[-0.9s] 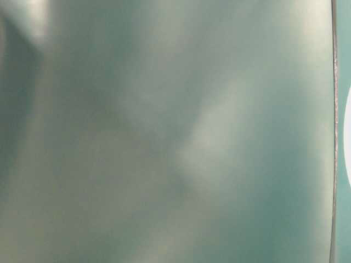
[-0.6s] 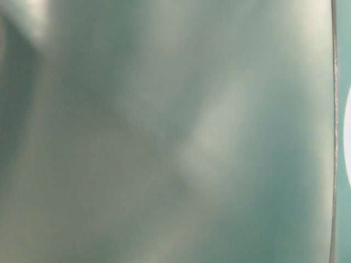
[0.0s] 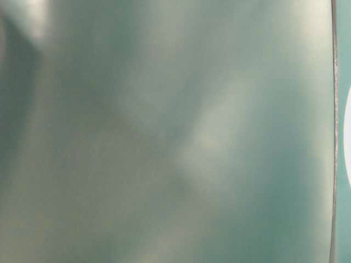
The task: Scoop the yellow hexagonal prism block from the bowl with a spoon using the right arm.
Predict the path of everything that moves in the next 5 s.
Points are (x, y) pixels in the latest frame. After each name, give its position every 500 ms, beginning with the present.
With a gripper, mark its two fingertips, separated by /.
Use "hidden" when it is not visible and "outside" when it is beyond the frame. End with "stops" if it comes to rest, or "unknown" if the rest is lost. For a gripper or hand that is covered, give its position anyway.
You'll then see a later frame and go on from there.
red plastic spoon: hidden hidden hidden hidden hidden hidden hidden hidden hidden (330, 46) (329, 54)
robot's right gripper: outside outside outside outside outside outside outside outside outside (307, 24)/(304, 33) (338, 59)/(330, 63)

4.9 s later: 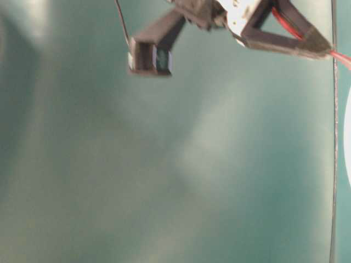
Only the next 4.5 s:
red plastic spoon: (328, 51) (331, 65) (335, 79) (333, 97) (329, 113) (317, 122) (292, 127) (243, 110) (210, 96) (210, 96)
yellow hexagonal prism block: hidden hidden hidden hidden hidden hidden (303, 178) (252, 151) (213, 131) (213, 131)
robot's right gripper: (331, 55)/(324, 60) outside/(348, 73) outside outside/(350, 119) outside/(340, 132) (340, 145)/(328, 142) (298, 126)/(291, 124) (202, 82)/(204, 84) (197, 75)/(199, 79) unknown

